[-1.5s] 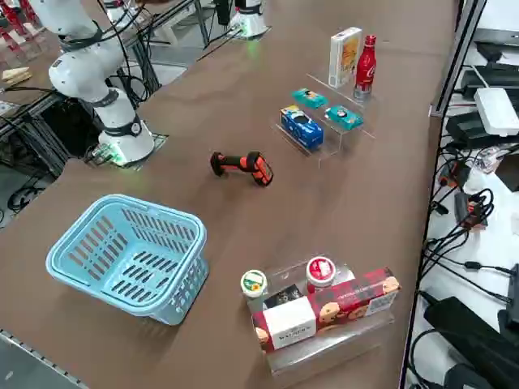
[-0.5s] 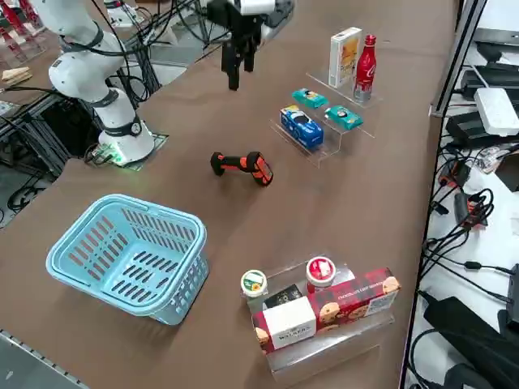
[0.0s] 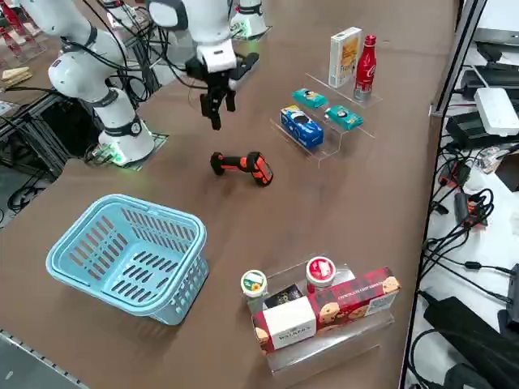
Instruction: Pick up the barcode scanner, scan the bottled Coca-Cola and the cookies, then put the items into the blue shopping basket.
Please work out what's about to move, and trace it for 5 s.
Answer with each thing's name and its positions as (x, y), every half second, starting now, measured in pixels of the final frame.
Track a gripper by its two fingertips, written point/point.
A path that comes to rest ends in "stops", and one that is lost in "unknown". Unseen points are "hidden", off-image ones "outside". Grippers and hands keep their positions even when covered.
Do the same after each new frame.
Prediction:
black and orange barcode scanner: (245, 166) (245, 166) (245, 166) (245, 166) (245, 167) (245, 168) (251, 153) (258, 134) (268, 111) (278, 94) (286, 88)
gripper: (217, 128)/(233, 110) (220, 153)/(234, 135) (225, 169)/(239, 151) (229, 175)/(242, 157) (232, 177)/(244, 161) (236, 175)/(242, 166) (243, 170)/(248, 162) (250, 148)/(255, 139) (261, 116)/(266, 106) (270, 104)/(275, 92) (282, 94)/(286, 80)

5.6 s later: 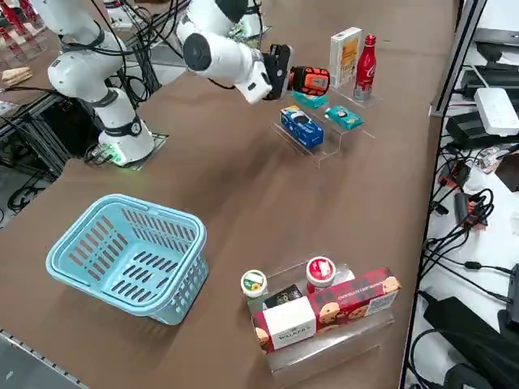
black and orange barcode scanner: (297, 79) (301, 83) (306, 86) (309, 89) (311, 89) (313, 86) (315, 83) (311, 81) (303, 79) (294, 78) (298, 78)
gripper: (290, 86)/(293, 72) (298, 87)/(299, 73) (302, 89)/(304, 76) (304, 93)/(306, 80) (307, 92)/(308, 80) (310, 95)/(311, 83) (312, 92)/(313, 79) (304, 80)/(304, 67) (292, 83)/(292, 70) stops

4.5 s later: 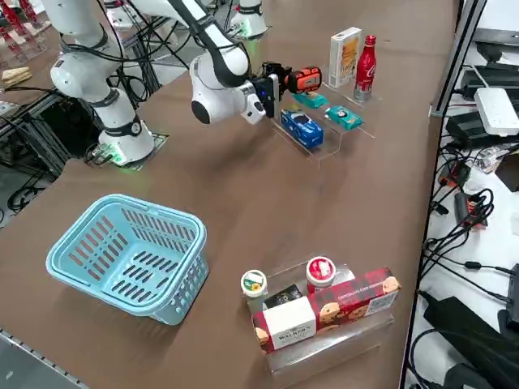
black and orange barcode scanner: (294, 78) (298, 78) (302, 79) (304, 80) (307, 82) (305, 88) (300, 96) (267, 128) (249, 149) (247, 156) (243, 159)
gripper: (290, 82)/(290, 70) (291, 81)/(291, 69) (297, 86)/(298, 74) (299, 87)/(300, 75) (301, 86)/(302, 74) (301, 91)/(303, 78) (282, 111)/(285, 98) (251, 142)/(256, 131) (241, 154)/(247, 145) (239, 162)/(244, 153) (235, 165)/(241, 157)

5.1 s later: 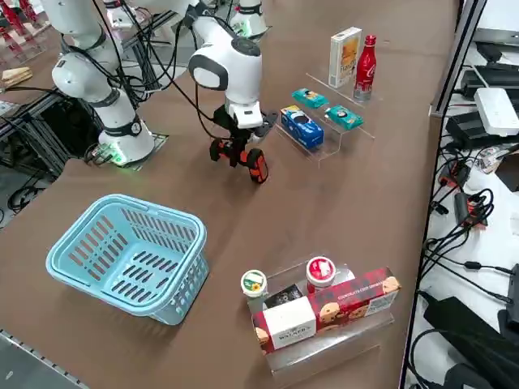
gripper: (234, 165)/(240, 157) (229, 167)/(241, 153) (239, 158)/(252, 142) (274, 105)/(285, 88) (319, 51)/(322, 37) (347, 44)/(346, 30) (359, 44)/(357, 29) (367, 48)/(365, 33) (371, 53)/(369, 39) (372, 53)/(370, 41) (373, 51)/(371, 44)

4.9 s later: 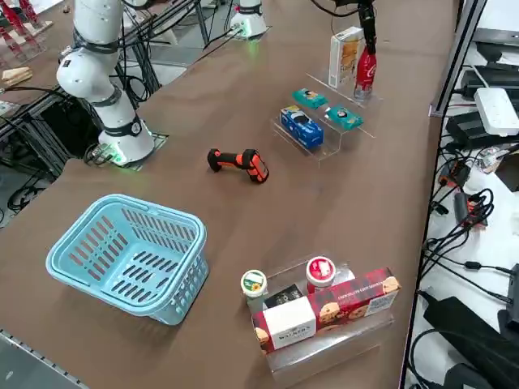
red Coca-Cola bottle: (366, 71) (348, 72) (330, 74) (302, 83) (240, 118) (178, 153) (141, 186) (129, 218) (132, 241) (139, 262) (141, 267)
gripper: (373, 51)/(371, 44) (372, 51)/(371, 45) (353, 50)/(351, 44) (317, 53)/(315, 46) (259, 83)/(257, 74) (175, 119)/(173, 109) (117, 172)/(115, 160) (111, 202)/(108, 190) (128, 237)/(124, 225) (130, 257)/(125, 245) (132, 264)/(128, 252)

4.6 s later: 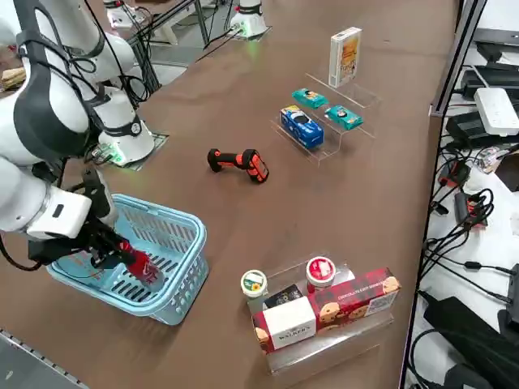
gripper: (131, 259)/(126, 247) (132, 265)/(127, 252) (134, 272)/(123, 243) (145, 251)/(132, 219) (194, 180)/(176, 151) (265, 87)/(246, 65) (307, 31)/(291, 18) (332, 27)/(318, 16) (341, 32)/(328, 21) (354, 32)/(340, 22) (358, 33)/(343, 23)

